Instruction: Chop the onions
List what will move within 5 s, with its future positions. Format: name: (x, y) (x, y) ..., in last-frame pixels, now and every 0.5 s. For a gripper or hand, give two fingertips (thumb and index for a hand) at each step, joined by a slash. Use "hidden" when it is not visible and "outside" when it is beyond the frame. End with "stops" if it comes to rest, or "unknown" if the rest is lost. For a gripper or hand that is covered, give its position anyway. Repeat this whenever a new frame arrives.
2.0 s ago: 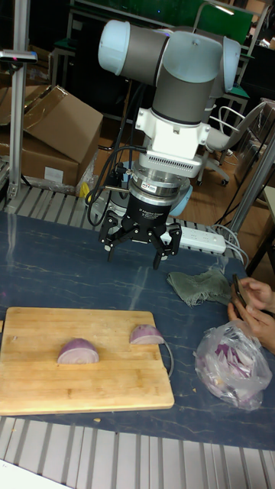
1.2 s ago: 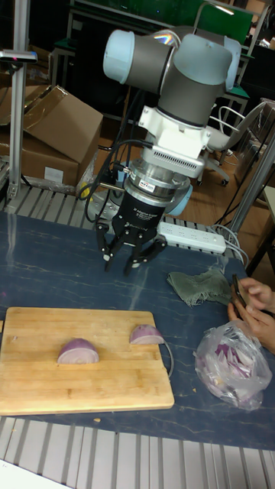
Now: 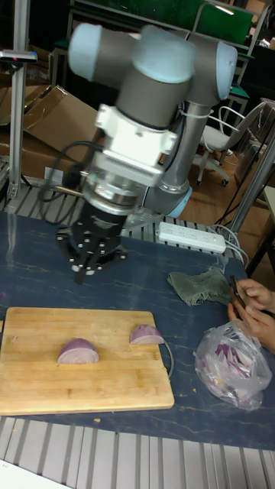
black two-finger gripper: (76, 283)/(81, 284) (58, 287)/(62, 288) (45, 292)/(50, 293) (40, 298)/(45, 299) (29, 304)/(34, 305) (15, 307)/(20, 307) (0, 307)/(4, 307) outside outside outside outside
hand on the left: (247, 292)/(235, 285) (249, 294)/(235, 285) (249, 296)/(235, 285) (248, 296)/(234, 284) (246, 290)/(224, 278) (245, 285)/(219, 274) (246, 284)/(221, 276) (254, 295)/(232, 283) (256, 300)/(235, 284) (250, 296)/(228, 278) (244, 293)/(220, 271)

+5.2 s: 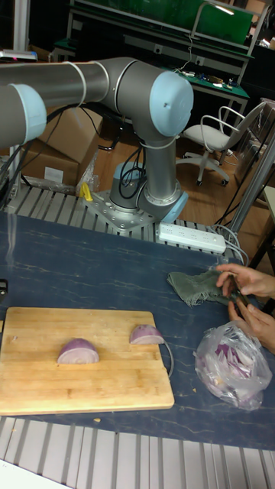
hand on the left: (242, 291)/(217, 269) (248, 295)/(224, 275) (254, 299)/(231, 282) (255, 298)/(232, 286) (251, 292)/(229, 285) (253, 290)/(234, 286) (255, 288)/(237, 287) stops

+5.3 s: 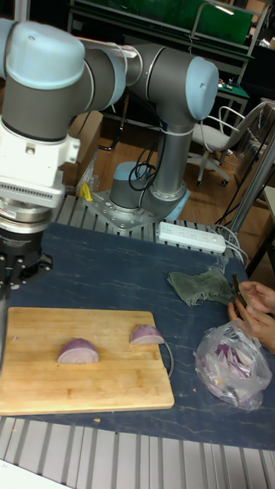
steel kitchen knife: (1, 333) (10, 347) (18, 360) (26, 363) (34, 367) (40, 369) (47, 371) (58, 373) (77, 375) (95, 377) (95, 373)
black two-finger gripper: (1, 299)/(7, 300) (10, 310)/(16, 311) (18, 320)/(24, 321) (26, 324)/(33, 325) (35, 329)/(41, 330) (39, 331)/(45, 332) (43, 334)/(50, 334) (53, 337)/(59, 337) (70, 340)/(76, 340) (87, 344)/(93, 344) (88, 338)/(94, 339)
hand on the left: (257, 287)/(238, 287) (257, 287)/(238, 287) (257, 287)/(238, 287) (257, 287)/(238, 287) (257, 287)/(238, 287) (255, 286)/(234, 283) (253, 285)/(230, 279) (251, 285)/(227, 276) (248, 287)/(223, 273) (245, 290)/(219, 271) (245, 293)/(224, 276)

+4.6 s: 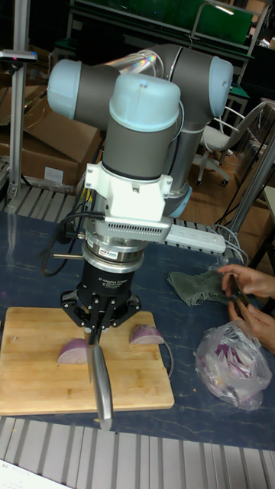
steel kitchen knife: (99, 377) (94, 371) (90, 366) (86, 361) (84, 362) (83, 363) (81, 363) (80, 364) (80, 364) (80, 366) (81, 369)
dark smartphone: (240, 294) (240, 294) (240, 295) (240, 295) (240, 295) (243, 295) (253, 296) hidden hidden hidden hidden
black two-finger gripper: (91, 344)/(97, 345) (88, 337)/(93, 337) (85, 329)/(90, 330) (82, 323)/(87, 324) (81, 325)/(86, 325) (80, 326)/(85, 327) (79, 327)/(85, 327) (79, 327)/(85, 328) (79, 328)/(84, 328) (79, 330)/(84, 330) (79, 333)/(84, 334)
hand on the left: (244, 290)/(218, 270) (245, 293)/(226, 277) (246, 296)/(234, 284) (248, 299)/(240, 290) (254, 299)/(239, 290) (261, 299)/(241, 290) (266, 296)/(253, 286) outside outside outside outside

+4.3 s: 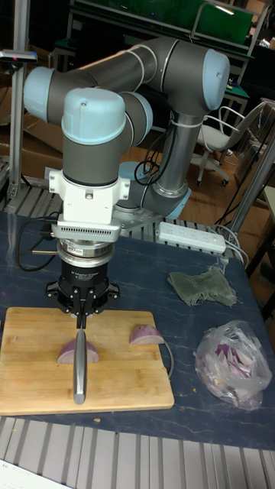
steel kitchen knife: (80, 364) (80, 368) (81, 371) (81, 374) (82, 382) (83, 378) (83, 361) (84, 344) (86, 335) (90, 335) (91, 336)
red onion piece: (78, 352) (78, 352) (78, 352) (78, 352) (78, 352) (72, 352) (55, 353) (39, 354) (29, 355) stops
red onion wedge: hidden hidden hidden (90, 352) (90, 352) (90, 352) (90, 353) (89, 353) (90, 352) (92, 351) (99, 343)
black two-finger gripper: (79, 328)/(84, 329) (79, 332)/(84, 332) (79, 335)/(84, 336) (79, 339)/(84, 339) (79, 345)/(84, 345) (78, 341)/(84, 341) (76, 325)/(82, 325) (75, 308)/(81, 309) (75, 299)/(81, 299) (78, 299)/(85, 299) (78, 300)/(85, 300)
hand on the left: outside outside outside outside outside outside outside outside (176, 307)/(162, 302) (115, 344)/(94, 336) (109, 345)/(90, 334)
hand on the right: outside outside outside outside outside outside outside outside (196, 363)/(182, 361) (192, 373)/(178, 371) (179, 362)/(162, 364)

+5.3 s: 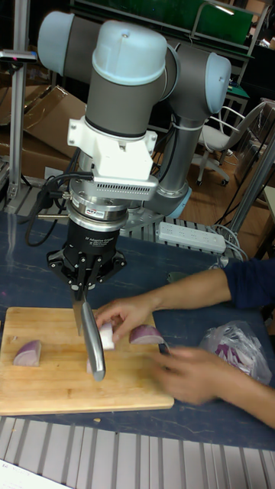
steel kitchen knife: (90, 336) (90, 336) (90, 337) (89, 337) (89, 338) (88, 338) (88, 339) (88, 339) (88, 340) (88, 341) (88, 344)
red onion piece: (29, 355) (29, 355) (29, 355) (29, 355) (29, 355) (29, 355) (33, 352) (38, 348) (75, 350) (121, 354) (149, 357)
red onion wedge: (104, 337) (105, 337) (106, 337) (104, 341) (100, 348) (96, 355) (95, 357) (95, 357) (95, 360) (95, 362) (95, 364)
small pale onion wedge: (93, 365) (90, 363) (88, 360) (83, 361) (78, 363) (73, 365) stops
black two-finger gripper: (78, 300)/(85, 300) (78, 301)/(84, 300) (77, 301)/(84, 301) (77, 301)/(84, 301) (77, 302)/(84, 302) (77, 302)/(83, 302) (76, 303)/(83, 302) (76, 303)/(83, 303) (76, 304)/(83, 303) (76, 304)/(83, 304) (77, 307)/(84, 307)
hand on the left: (115, 339)/(96, 327) (116, 338)/(96, 327) (117, 337)/(96, 327) (113, 333)/(94, 325) (107, 328)/(91, 322) (100, 324)/(89, 318) (79, 334)/(65, 325) (54, 347)/(35, 335) (90, 348)/(66, 336) (141, 345)/(112, 335) (182, 328)/(155, 319)
hand on the right: (170, 351)/(150, 357) (141, 353)/(120, 360) (111, 354)/(90, 364) (100, 354)/(80, 366) (101, 353)/(83, 366) (101, 353)/(87, 366) (101, 355)/(89, 368) (101, 359)/(91, 370) (107, 360)/(96, 369) (113, 359)/(102, 368) (152, 338)/(143, 346)

